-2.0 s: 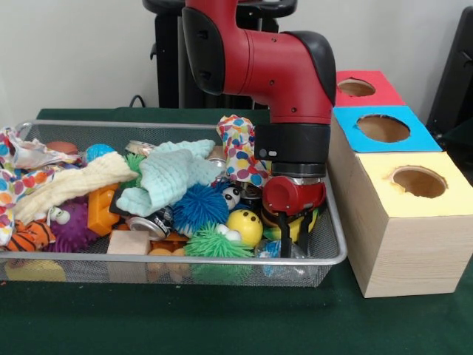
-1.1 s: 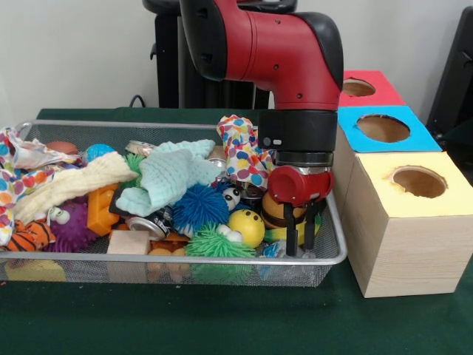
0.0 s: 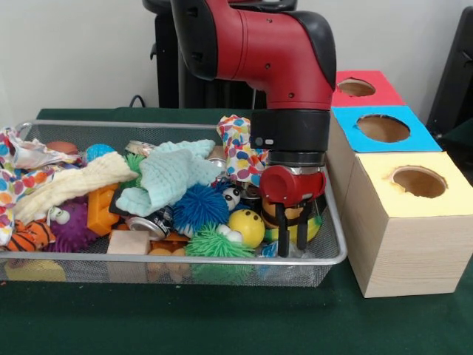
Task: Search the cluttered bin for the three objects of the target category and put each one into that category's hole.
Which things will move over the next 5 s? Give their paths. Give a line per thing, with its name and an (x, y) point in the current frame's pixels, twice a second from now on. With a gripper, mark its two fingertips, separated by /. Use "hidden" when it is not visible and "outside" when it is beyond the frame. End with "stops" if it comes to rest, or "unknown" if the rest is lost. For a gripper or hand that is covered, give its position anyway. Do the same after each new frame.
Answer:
yellow smiley ball: (246, 229) (244, 224) (243, 222) (242, 222) (239, 221) (245, 227) stops
gripper: (300, 248)/(288, 253) (299, 251)/(286, 257) (302, 253)/(289, 259) (299, 253)/(288, 260) (294, 253)/(283, 261) (302, 245)/(292, 252) (304, 235)/(294, 240) (291, 236)/(280, 240) (300, 240)/(290, 247) (304, 241)/(295, 248) (296, 244)/(286, 251)

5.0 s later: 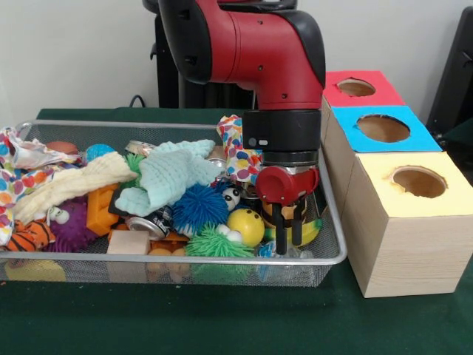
gripper: (297, 243)/(287, 250) (295, 252)/(285, 259) (296, 252)/(286, 259) (295, 252)/(286, 260) (295, 254)/(284, 262) (295, 253)/(285, 261) (296, 252)/(285, 260) (298, 252)/(287, 260) (304, 251)/(295, 259) (303, 253)/(300, 255) (303, 253)/(300, 255)

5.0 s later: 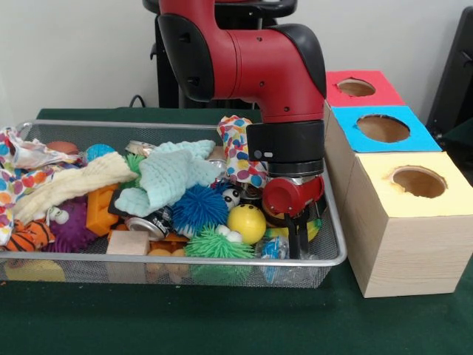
crushed clear plastic bottle with blue label: (285, 261) (285, 261) (285, 257) (291, 233) (297, 207) (310, 176) (315, 155) (322, 151) (320, 148) (312, 173) (281, 241)
yellow smiley ball: (247, 224) (247, 224) (246, 223) (247, 211) (250, 201) (250, 217) (248, 230) stops
gripper: (303, 253)/(300, 255) (304, 253)/(301, 255) (305, 250)/(302, 252) (311, 227)/(308, 229) (315, 199)/(311, 201) (328, 166)/(325, 168) (334, 146)/(331, 147) (334, 131)/(334, 132) (325, 124)/(325, 124) (325, 121)/(325, 121) (337, 104)/(337, 104)

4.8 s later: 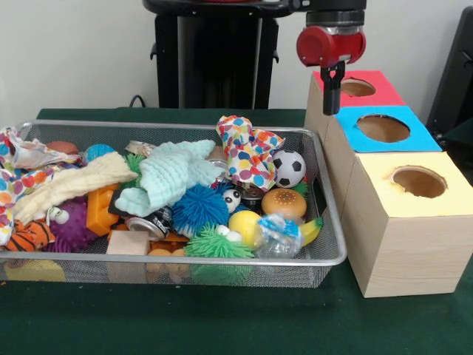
crushed clear plastic bottle with blue label: (279, 237) (284, 246) (287, 253) stops
gripper: (331, 112)/(331, 112) (347, 99)/(347, 99) (340, 116)/(340, 116) (337, 118)/(337, 118) (337, 118)/(337, 118) (336, 116)/(336, 116) (334, 101)/(334, 101) (329, 87)/(329, 87) (311, 109)/(311, 109) (310, 122)/(310, 122) (312, 135)/(312, 135)

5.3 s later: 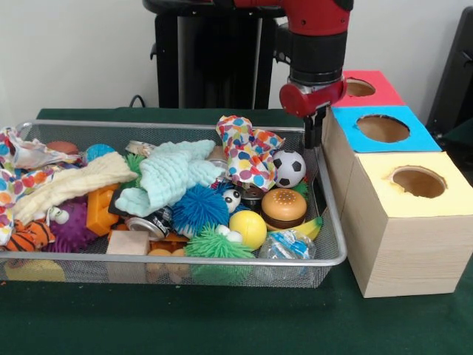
gripper: (312, 145)/(312, 145) (312, 151)/(312, 151) (311, 153)/(311, 153) (320, 155)/(320, 155) (328, 148)/(328, 148) (329, 143)/(329, 143) (304, 136)/(304, 136) (298, 142)/(298, 142) (300, 159)/(300, 159) (306, 173)/(306, 173) (308, 182)/(308, 182)

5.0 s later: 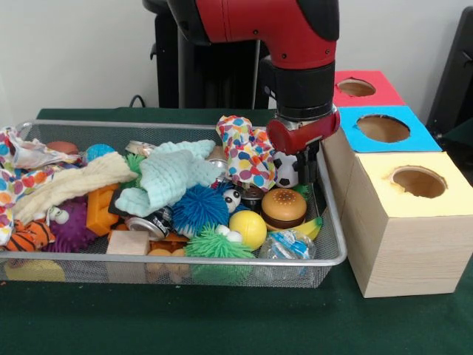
gripper: (308, 182)/(308, 182) (308, 191)/(308, 191) (312, 186)/(312, 186) (330, 187)/(330, 187) (325, 205)/(325, 205) (323, 210)/(323, 210) (310, 214)/(310, 214) (263, 225)/(263, 225) (280, 232)/(280, 232) (304, 229)/(304, 229) (321, 218)/(300, 230)

